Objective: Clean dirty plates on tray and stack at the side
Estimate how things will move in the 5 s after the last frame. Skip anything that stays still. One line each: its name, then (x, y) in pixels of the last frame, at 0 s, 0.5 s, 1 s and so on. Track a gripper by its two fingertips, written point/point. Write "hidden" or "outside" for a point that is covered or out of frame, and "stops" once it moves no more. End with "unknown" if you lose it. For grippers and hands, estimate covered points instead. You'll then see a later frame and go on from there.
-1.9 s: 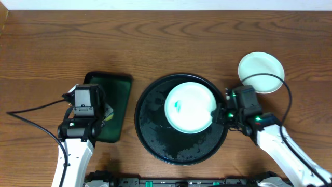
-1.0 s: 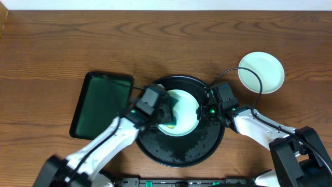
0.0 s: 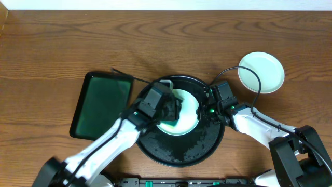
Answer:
pale green plate: (176, 112) (176, 112) (176, 112) (176, 112) (176, 112) (176, 112) (176, 112) (177, 112) (187, 113) (199, 90) (195, 78)
green and yellow sponge: (170, 111) (172, 111) (174, 110) (173, 108) (169, 107) (167, 104) (170, 107) (169, 109) (140, 86) (109, 99) (103, 102)
left gripper: (174, 104)/(173, 117) (176, 104)/(173, 120) (177, 104)/(174, 121) (175, 103)/(174, 119) (170, 102)/(170, 116) (167, 99)/(169, 113) (170, 102)/(173, 118) (168, 104)/(171, 118) (136, 89)/(146, 96) (105, 100)/(117, 102) (99, 105)/(113, 105)
right gripper: (196, 111)/(199, 113) (196, 111)/(199, 113) (196, 111)/(199, 113) (196, 111)/(199, 113) (196, 111)/(199, 113) (196, 111)/(199, 113) (196, 111)/(199, 113) (196, 110)/(199, 112) (201, 105)/(204, 108) (194, 96)/(199, 97) (194, 77)/(196, 83)

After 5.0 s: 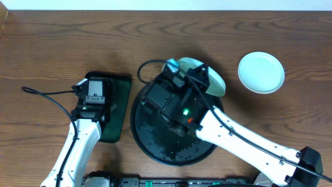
pale green plate: (195, 78) (179, 89) (236, 62) (259, 54) (268, 57) (267, 64) (266, 69) stops
right gripper: (194, 77)/(196, 83) (181, 86)/(183, 91) (258, 60)/(260, 62) (280, 62)/(283, 64) (284, 67)/(287, 69) (279, 74)/(282, 76) (267, 84)/(271, 89) (245, 101)/(250, 114) (229, 116)/(236, 132) (234, 113)/(240, 133) (242, 109)/(249, 131)

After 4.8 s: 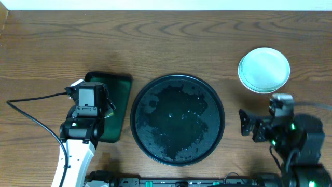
left gripper: (99, 111)/(112, 106) (99, 111)/(112, 106) (99, 111)/(112, 106) (99, 111)/(112, 106) (99, 111)/(112, 106) (98, 111)/(112, 106) (88, 116)/(112, 111) (78, 119)/(111, 115) (85, 111)/(117, 109) (89, 106)/(119, 106) (89, 106)/(119, 106)
right gripper: (240, 110)/(244, 135) (244, 108)/(258, 124) (248, 106)/(272, 114) (251, 104)/(282, 106) stops

